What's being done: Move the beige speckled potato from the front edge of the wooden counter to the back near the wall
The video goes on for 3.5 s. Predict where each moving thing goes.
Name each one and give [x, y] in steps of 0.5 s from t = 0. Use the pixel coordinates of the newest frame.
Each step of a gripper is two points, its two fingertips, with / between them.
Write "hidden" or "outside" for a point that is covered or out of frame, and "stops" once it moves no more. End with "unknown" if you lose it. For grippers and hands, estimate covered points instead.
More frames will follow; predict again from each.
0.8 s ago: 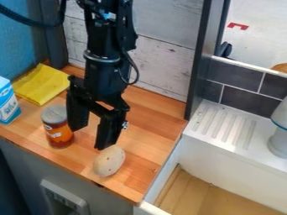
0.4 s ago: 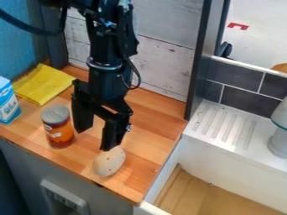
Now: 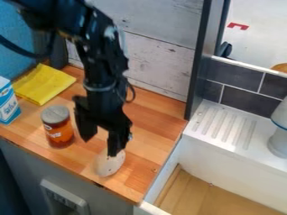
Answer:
beige speckled potato: [109, 161] [112, 163] [113, 146] [123, 129] [133, 112] [140, 109] [140, 111] [129, 108]
black robot gripper: [88, 139]/[113, 155] [99, 160]/[125, 175] [101, 148]/[120, 161] [113, 132]/[130, 142] [124, 116]/[140, 124] [130, 112]/[146, 119] [126, 112]/[149, 120] [102, 90]/[129, 101]

